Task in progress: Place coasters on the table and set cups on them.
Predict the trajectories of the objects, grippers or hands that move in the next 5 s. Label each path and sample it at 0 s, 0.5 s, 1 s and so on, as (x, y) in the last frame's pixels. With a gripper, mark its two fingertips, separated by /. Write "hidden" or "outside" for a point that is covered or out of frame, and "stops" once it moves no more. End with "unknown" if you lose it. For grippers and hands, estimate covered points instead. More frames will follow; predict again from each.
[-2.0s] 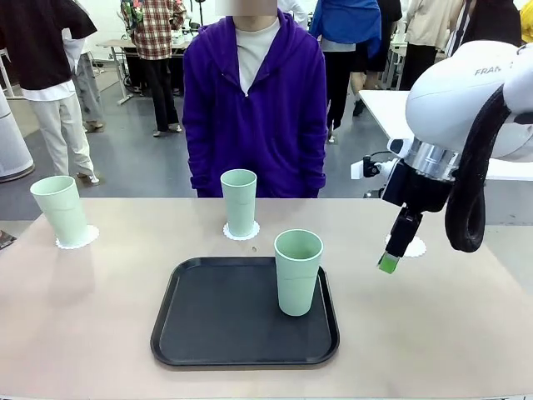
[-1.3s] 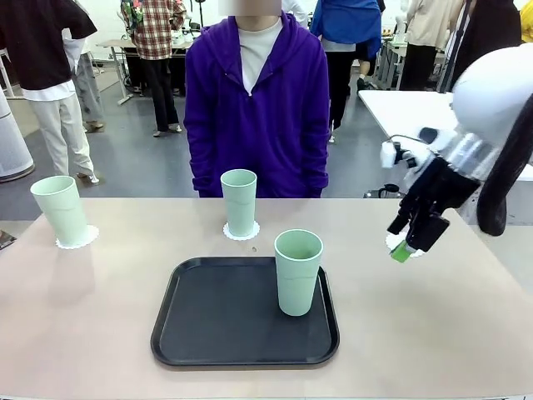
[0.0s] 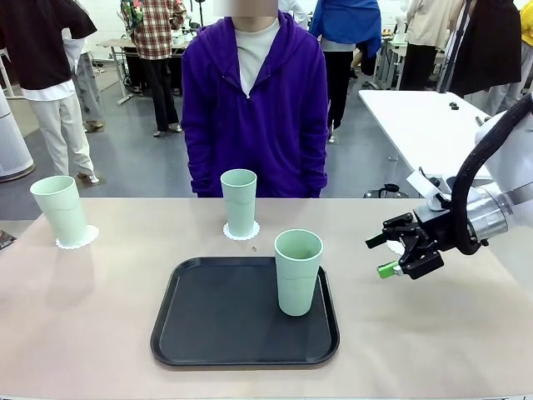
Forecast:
robot's right gripper: (368, 246)/(379, 273) (366, 244)/(377, 270) (342, 250)/(351, 277) (329, 260)/(337, 285) (328, 259)/(336, 284) (321, 266)/(330, 291) (313, 261)/(321, 285) (305, 266)/(314, 289) (300, 271)/(312, 296) (289, 272)/(302, 297) (282, 285)/(290, 299)

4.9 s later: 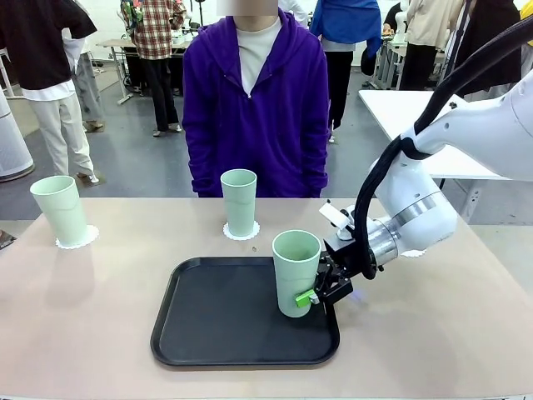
light green cup: (296, 273) (299, 273) (325, 217) (340, 185) (367, 178) (410, 165) (419, 166) (428, 167) (423, 184) (419, 201) (416, 207)
robot's right gripper: (280, 282)/(290, 299) (282, 279)/(297, 302) (304, 228)/(316, 249) (322, 193)/(332, 212) (339, 186)/(347, 202) (412, 175)/(414, 184) (414, 173)/(415, 182) (413, 174)/(416, 186) (408, 193)/(415, 208) (404, 205)/(411, 219) (401, 214)/(408, 227)

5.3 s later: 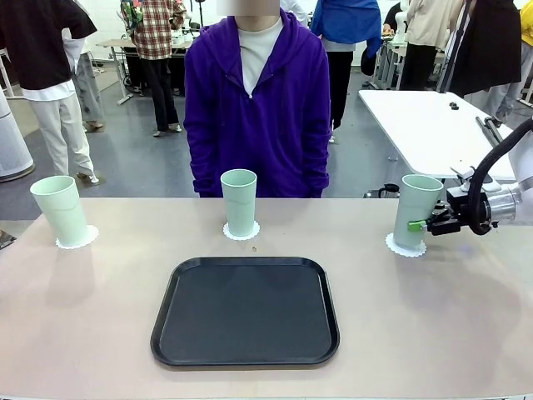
robot's right gripper: (401, 214)/(408, 227) (399, 217)/(406, 229) (398, 217)/(406, 229) (396, 218)/(405, 230) (397, 219)/(407, 234) (398, 221)/(409, 236) (404, 223)/(415, 237) (409, 221)/(421, 235) (417, 220)/(429, 233) (460, 218)/(463, 230) (475, 205)/(460, 210)

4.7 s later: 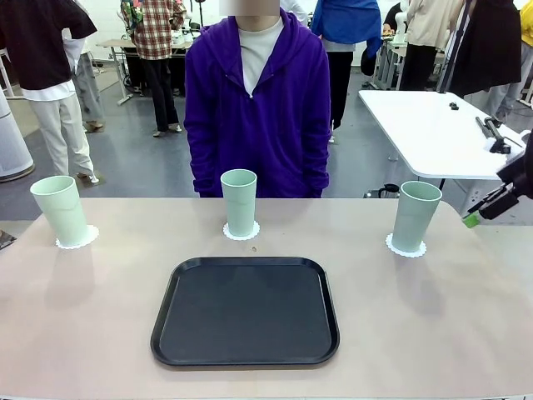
robot's right gripper: (472, 215)/(467, 224) (474, 194)/(454, 198) (491, 179)/(455, 187) (494, 180)/(457, 187) (492, 179)/(456, 187) (493, 180)/(457, 186) (527, 204)/(512, 175) (502, 222)/(513, 188) (508, 224)/(520, 191) stops

